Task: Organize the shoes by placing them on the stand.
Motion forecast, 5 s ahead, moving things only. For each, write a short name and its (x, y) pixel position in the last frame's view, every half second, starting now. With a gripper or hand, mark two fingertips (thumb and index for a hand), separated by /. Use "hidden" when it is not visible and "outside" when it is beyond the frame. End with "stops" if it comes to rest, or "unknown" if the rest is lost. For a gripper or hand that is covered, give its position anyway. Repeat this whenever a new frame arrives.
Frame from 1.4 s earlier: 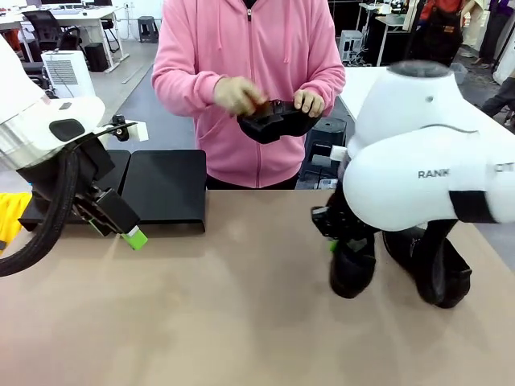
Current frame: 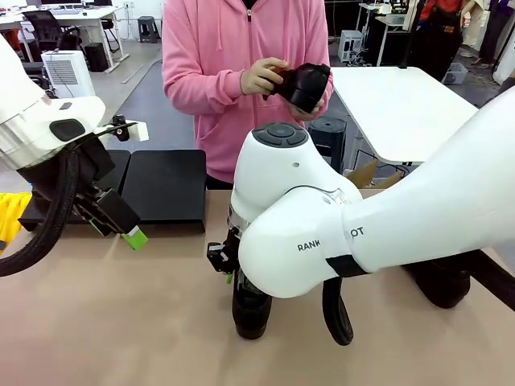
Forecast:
black leather shoe: (302, 86) (301, 86) (300, 85) (299, 84) (308, 88) (305, 93) (307, 94) (317, 101) (312, 104) (307, 96) (309, 105)
brown wooden shoe brush: (274, 80) (272, 80) (270, 79) (267, 79) (266, 79) (271, 79) (280, 81) (278, 100) (279, 91) (280, 82) (283, 90)
hand on the left: (287, 64)/(282, 81) (284, 65)/(280, 82) (281, 66)/(277, 83) (278, 67)/(274, 84) (275, 67)/(270, 83) (282, 66)/(275, 81) (292, 63)/(285, 79) (291, 86)/(283, 100) (292, 81)/(284, 96) (291, 71)/(285, 88) (299, 78)/(290, 91)
hand on the right: (319, 87)/(291, 105) (320, 86)/(291, 103) (321, 85)/(291, 101) (322, 84)/(291, 99) (316, 84)/(289, 98) (313, 88)/(290, 108) (319, 85)/(303, 114) (326, 83)/(316, 119) (317, 84)/(308, 123) (315, 81)/(298, 116) (307, 83)/(308, 123)
robot's left gripper: (140, 244)/(113, 230) (140, 244)/(113, 230) (140, 244)/(113, 230) (140, 244)/(113, 230) (181, 283)/(151, 262) (239, 290)/(197, 279) (242, 272)/(200, 264) (248, 277)/(208, 272) (249, 280)/(209, 275) (245, 280)/(204, 277) (245, 288)/(215, 284)
robot's right gripper: (244, 281)/(230, 279) (247, 273)/(210, 264) (255, 279)/(210, 268) (253, 276)/(208, 266) (307, 260)/(260, 244) (369, 257)/(322, 229) (359, 256)/(312, 231) stops

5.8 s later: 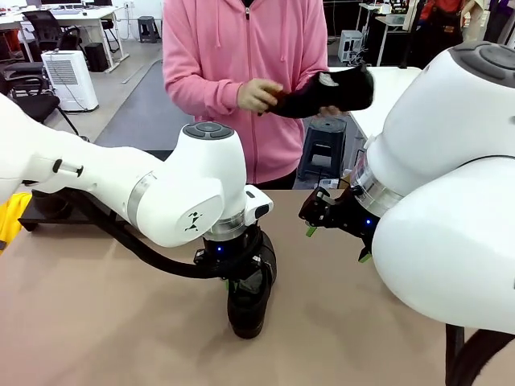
black leather shoe: (252, 284) (242, 277) (212, 250) (182, 222) (151, 195) (136, 186) (120, 176) (105, 166) (102, 170) (100, 174) (99, 177)
black leather shoe: (323, 93) (311, 86) (310, 96) (308, 106) (307, 116) hidden hidden hidden hidden hidden hidden
brown wooden shoe brush: (270, 98) (280, 84) (263, 96) (246, 108) (229, 121) (243, 125) (256, 129) (270, 133) (270, 134) (270, 136) (266, 132)
hand on the left: (282, 88)/(276, 102) (291, 78)/(288, 93) (272, 88)/(270, 105) (252, 99)/(253, 117) (233, 109)/(235, 129) (247, 114)/(247, 133) (260, 119)/(259, 138) (274, 124)/(271, 143) (275, 126)/(272, 145) (275, 128)/(272, 146) (270, 124)/(269, 143)
hand on the right: (323, 83)/(319, 109) (312, 84)/(290, 97) (315, 87)/(289, 105) (317, 90)/(289, 113) (319, 93)/(288, 121) outside outside outside outside outside outside
robot's left gripper: (234, 286)/(233, 286) (228, 278)/(226, 278) (148, 223)/(146, 223) (128, 203)/(127, 203) (126, 198)/(125, 198) (91, 167)/(90, 167) (82, 164)/(81, 164) (86, 173)/(85, 173) (85, 173)/(84, 173) (87, 177)/(79, 177) (95, 175)/(68, 175)

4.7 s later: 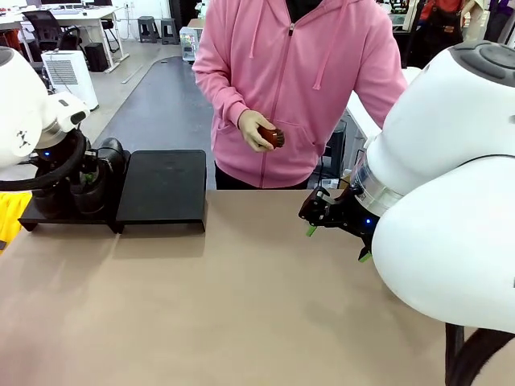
brown wooden shoe brush: (270, 137) (262, 129) (237, 125) (233, 124) (236, 123) (233, 125) (229, 126) (228, 127) (228, 128) stops
hand on the left: (275, 129)/(272, 147) (266, 121)/(266, 141) (239, 117)/(242, 135) (235, 115)/(237, 134) (239, 114)/(238, 134) (237, 115)/(234, 135) (231, 116)/(228, 135) (230, 117)/(227, 136) (231, 118)/(228, 138) (233, 119)/(231, 139) (235, 120)/(233, 140)
robot's left gripper: (90, 177)/(73, 177) (97, 175)/(68, 175) (97, 176)/(68, 175) (96, 169)/(67, 169) (78, 130)/(44, 126) (145, 186)/(119, 173) (145, 202)/(121, 190) (160, 209)/(135, 199) (151, 218)/(126, 210) (156, 220)/(131, 211) (156, 220)/(131, 211)
robot's right gripper: (359, 256)/(312, 231) (359, 256)/(312, 231) (359, 256)/(312, 231) (359, 256)/(312, 231) (359, 256)/(312, 231) (359, 256)/(312, 231) (359, 256)/(312, 231) (363, 257)/(315, 233) (429, 238)/(378, 225) (462, 234)/(414, 236) (464, 235)/(416, 235)

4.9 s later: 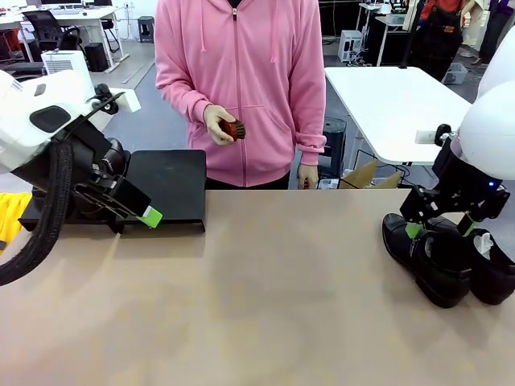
black leather shoe: (427, 260) (427, 260) (427, 260) (427, 260) (427, 260) (427, 260) (427, 260) (426, 261) (411, 262) (348, 267) (296, 275)
robot's right gripper: (461, 233)/(412, 233) (480, 239)/(439, 242) (473, 244)/(442, 249) (470, 244)/(438, 245) (463, 247)/(432, 248) (460, 255)/(429, 256) (460, 260)/(431, 260) (450, 265)/(442, 265) (446, 264)/(444, 264) (391, 255)/(388, 255) (312, 289)/(310, 289)

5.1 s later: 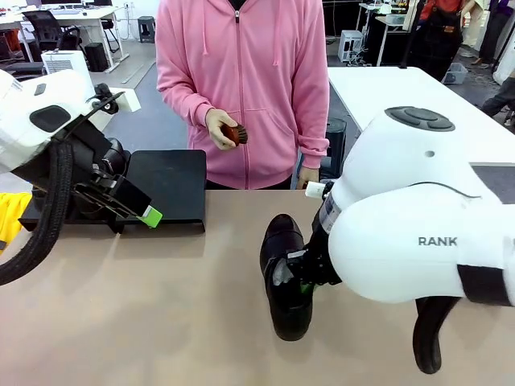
black leather shoe: (286, 277) (282, 297) (283, 303) stops
robot's left gripper: (156, 220)/(131, 211) (156, 220)/(131, 211) (156, 220)/(131, 211) (156, 220)/(131, 211) (156, 220)/(131, 210) (194, 250)/(169, 234) (308, 302)/(268, 279) (331, 277)/(290, 269) (332, 286)/(294, 283) (328, 297)/(292, 295) (322, 303)/(292, 300)
robot's right gripper: (306, 290)/(304, 290) (298, 303)/(292, 302) (314, 289)/(287, 282) (358, 275)/(313, 261) (347, 280)/(302, 267) (387, 245)/(342, 227) (469, 229)/(419, 203) (462, 227)/(411, 202) stops

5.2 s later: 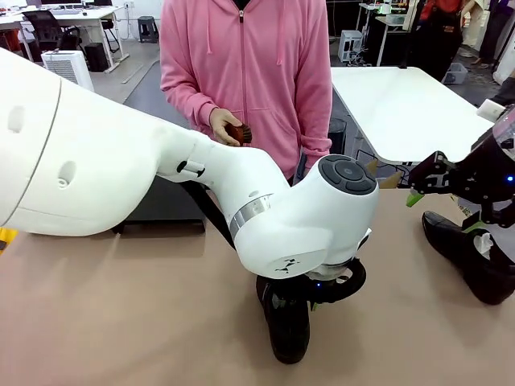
black leather shoe: (283, 303) (282, 303) (268, 282) (208, 224) (150, 173) (134, 164) (134, 166) (137, 167) (139, 169) (143, 176) (144, 177)
robot's left gripper: (315, 306)/(294, 303) (303, 305)/(301, 305) (303, 294)/(301, 293) (218, 219)/(215, 219) (153, 162)/(151, 161) (140, 162)/(138, 161) (142, 165)/(140, 165) (145, 172)/(143, 171) (149, 168)/(147, 167) (154, 173)/(152, 172) (154, 174)/(152, 173)

